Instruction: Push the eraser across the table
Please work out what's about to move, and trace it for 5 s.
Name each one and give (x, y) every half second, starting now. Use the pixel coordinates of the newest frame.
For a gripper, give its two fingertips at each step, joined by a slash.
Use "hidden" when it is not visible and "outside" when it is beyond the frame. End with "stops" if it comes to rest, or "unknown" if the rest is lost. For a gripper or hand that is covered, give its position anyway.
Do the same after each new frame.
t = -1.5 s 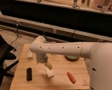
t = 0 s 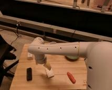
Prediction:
robot's right gripper: (50, 70)/(39, 65) (46, 69)/(40, 67) (40, 68)/(40, 68) (39, 69)/(38, 69) (37, 71)/(36, 71) (35, 72)/(34, 72) (34, 74)/(34, 74) (34, 74)/(33, 74) (34, 74)/(33, 74) stops

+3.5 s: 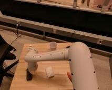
black rectangular eraser: (29, 74) (29, 74) (29, 74) (29, 74) (29, 74) (29, 74) (29, 74) (29, 74) (29, 74) (29, 74) (27, 74)
robot's right gripper: (34, 74)/(33, 74) (34, 74)/(33, 74) (33, 74)/(33, 74) (33, 75)/(32, 74) (33, 75)/(32, 75) (32, 75)/(31, 75) (32, 75)/(31, 75) (32, 75)/(31, 75) (32, 76)/(31, 76) (32, 75)/(31, 75) (30, 75)/(29, 75)

